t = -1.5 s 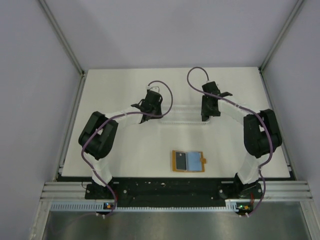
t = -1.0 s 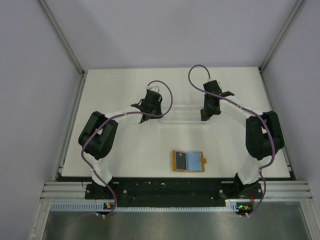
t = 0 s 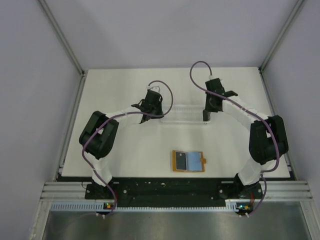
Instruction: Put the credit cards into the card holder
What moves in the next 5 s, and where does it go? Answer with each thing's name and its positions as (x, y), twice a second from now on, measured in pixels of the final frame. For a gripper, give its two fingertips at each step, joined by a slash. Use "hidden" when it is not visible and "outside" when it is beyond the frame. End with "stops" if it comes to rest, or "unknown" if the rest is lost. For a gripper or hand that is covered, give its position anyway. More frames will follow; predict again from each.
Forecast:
black credit card: (206, 115) (198, 113) (189, 112) (190, 112) (191, 111) (187, 108) stops
black credit card: (206, 115) (198, 113) (189, 112) (190, 112) (191, 111) (187, 108) (186, 107) (187, 108) (187, 109) (187, 110) (188, 113)
robot's left gripper: (160, 114)/(162, 114) (158, 114)/(161, 114) (155, 112)/(169, 111) (154, 109)/(167, 107) (161, 105)/(171, 104) (170, 100)/(173, 99) (175, 100)/(176, 100) (178, 102)/(179, 102) stops
robot's right gripper: (210, 110)/(210, 110) (207, 104)/(207, 104) (190, 111)/(190, 111) (191, 114)/(191, 114) (193, 110)/(193, 110) (189, 108)/(189, 108) (188, 108)/(188, 108) (188, 109)/(188, 109) (188, 109)/(188, 109) (189, 111)/(189, 111) (190, 111)/(190, 112)

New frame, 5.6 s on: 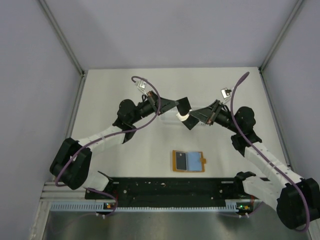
black credit card: (184, 106) (177, 102) (174, 106) (172, 111) (172, 112) (172, 113) (174, 115) (176, 117) (182, 116) (184, 118) (184, 119)
robot's left gripper: (177, 101)/(177, 101) (169, 96)/(169, 96) (166, 102)/(166, 102) (165, 105)/(165, 105) (165, 106)/(165, 106) (166, 107)/(166, 107) (167, 109)/(167, 109) (171, 111)/(171, 111) (176, 108)/(176, 108) (179, 111)/(179, 111) (179, 111)/(179, 111)
robot's right gripper: (191, 112)/(191, 112) (192, 116)/(192, 116) (207, 109)/(207, 109) (209, 110)/(209, 110) (210, 109)/(210, 109) (209, 109)/(212, 110) (197, 102)/(205, 102) (185, 110)/(188, 109) (181, 118)/(183, 117) (181, 119)/(182, 118) (182, 121)/(183, 120)

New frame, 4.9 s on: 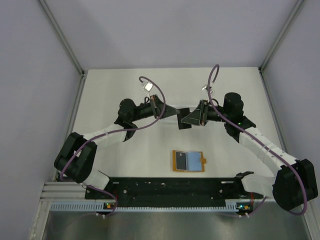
black credit card: (184, 119) (184, 119) (184, 119) (184, 119) (190, 121) (200, 131) (201, 150) (206, 157) (206, 158) (206, 156) (204, 156)
robot's left gripper: (179, 111)/(179, 111) (179, 111)/(179, 111) (179, 111)/(179, 111) (179, 112)/(179, 112) (178, 112)/(180, 113) (183, 133)/(186, 135) (189, 151)/(189, 151) (196, 154)/(196, 154) (197, 160)/(197, 160) (195, 161)/(195, 161) (194, 162)/(194, 162)
robot's right gripper: (182, 121)/(183, 120) (182, 120)/(183, 119) (184, 119)/(185, 118) (186, 119)/(187, 118) (191, 118)/(191, 118) (203, 136)/(203, 136) (202, 151)/(202, 151) (207, 156)/(207, 156) (208, 158)/(208, 158) (208, 157)/(208, 157) (204, 154)/(204, 154)

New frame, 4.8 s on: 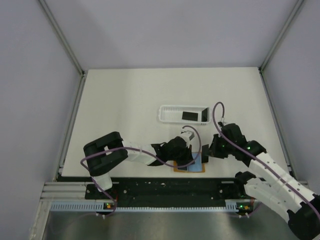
black credit card: (205, 154) (204, 160) (204, 160) (204, 160) (202, 160) (199, 173) (199, 175) (198, 174) (197, 174) (196, 170) (194, 167)
orange card holder with blue sleeves: (190, 162) (190, 162) (189, 162) (187, 163) (186, 163) (186, 163) (186, 163) (186, 163) (186, 163) (183, 164) (181, 164)
robot's left gripper: (193, 162)/(193, 162) (193, 162)/(193, 162) (191, 162)/(191, 162) (188, 163)/(188, 163) (187, 164)/(187, 164) (187, 164)/(187, 164) (187, 164)/(187, 164) (187, 164)/(187, 164) (187, 164)/(187, 164) (186, 164)/(186, 164) (183, 165)/(183, 165)
robot's right gripper: (206, 153)/(206, 153) (205, 159)/(205, 159) (206, 159)/(206, 159) (207, 159)/(207, 159) (201, 162)/(201, 162) (200, 172)/(200, 172) (200, 174)/(200, 174) (200, 173)/(200, 173) (199, 173)/(199, 173) (198, 170)/(198, 170) (196, 167)/(196, 167)

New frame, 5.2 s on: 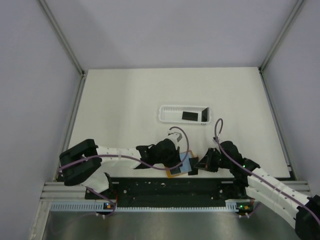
black credit card: (193, 166) (192, 167) (190, 165) (187, 164) (183, 164) (182, 164) (182, 163) (183, 162) (184, 161) stops
robot's left gripper: (181, 164)/(181, 164) (169, 166)/(169, 166) (169, 165)/(169, 165) (170, 165)/(170, 165) (170, 165)/(170, 165) (164, 162)/(164, 162) (168, 165)/(168, 165) stops
robot's right gripper: (195, 166)/(195, 166) (194, 167)/(194, 167) (192, 165)/(192, 165) (189, 164)/(189, 164) (184, 163)/(184, 163) (185, 164)/(185, 164) (184, 163)/(184, 163) (184, 162)/(184, 162) (187, 161)/(187, 161) stops

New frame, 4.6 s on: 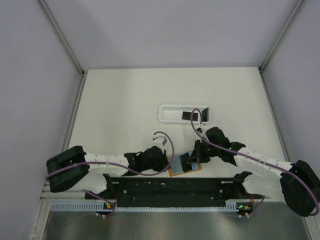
black credit card: (186, 162) (185, 162) (184, 162) (183, 162) (183, 162) (183, 162) (181, 162) stops
robot's right gripper: (188, 161)/(188, 161) (187, 162)/(187, 162) (185, 162)/(185, 162) (185, 161)/(185, 161) (185, 160)/(185, 160) (185, 160)/(185, 160) (183, 160)/(183, 160) (181, 163)/(181, 163) (182, 158)/(187, 158) (190, 159)/(190, 159) (186, 161)/(186, 161)

